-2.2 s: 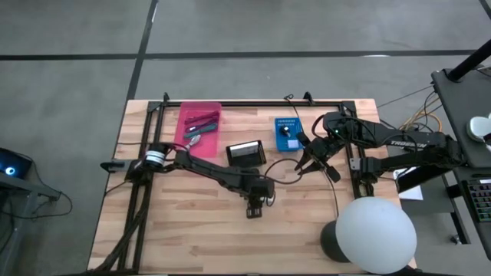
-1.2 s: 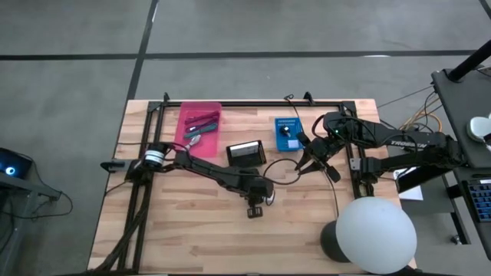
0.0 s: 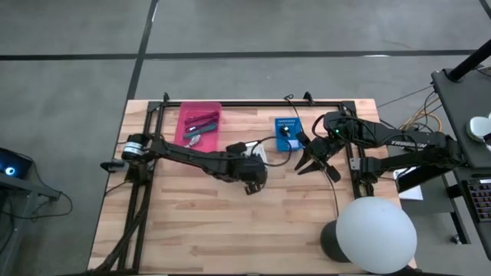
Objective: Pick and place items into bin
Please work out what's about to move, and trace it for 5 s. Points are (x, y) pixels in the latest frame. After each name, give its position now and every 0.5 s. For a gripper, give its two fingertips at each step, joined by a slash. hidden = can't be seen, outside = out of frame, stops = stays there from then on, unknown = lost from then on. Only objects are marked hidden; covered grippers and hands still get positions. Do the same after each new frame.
white packet: (253, 156) (248, 150) (246, 149) (245, 148) (245, 151) stops
robot's left gripper: (255, 166)/(255, 166) (247, 156)/(247, 157) (247, 155)/(247, 155) (246, 153)/(248, 157) (248, 151)/(251, 157) (266, 146)/(268, 150) (258, 131)/(258, 131) (220, 138)/(220, 138) (201, 149)/(201, 149) (200, 160)/(200, 160) (199, 160)/(199, 160)
robot's right gripper: (297, 174)/(295, 171) (297, 174)/(295, 171) (297, 174)/(295, 171) (297, 174)/(295, 171) (297, 174)/(295, 171) (289, 162)/(288, 159) (306, 137)/(306, 134) (326, 138)/(326, 135) (333, 143)/(333, 139) (336, 143)/(336, 141) (317, 150)/(317, 149)

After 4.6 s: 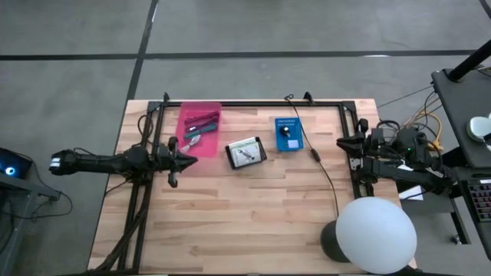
robot's left gripper: (200, 161)/(200, 161) (199, 160)/(199, 160) (198, 164)/(198, 164) (198, 169)/(198, 169) stops
robot's right gripper: (335, 143)/(335, 141) (314, 154)/(314, 153) (312, 151)/(312, 151) (311, 159)/(311, 158) stops

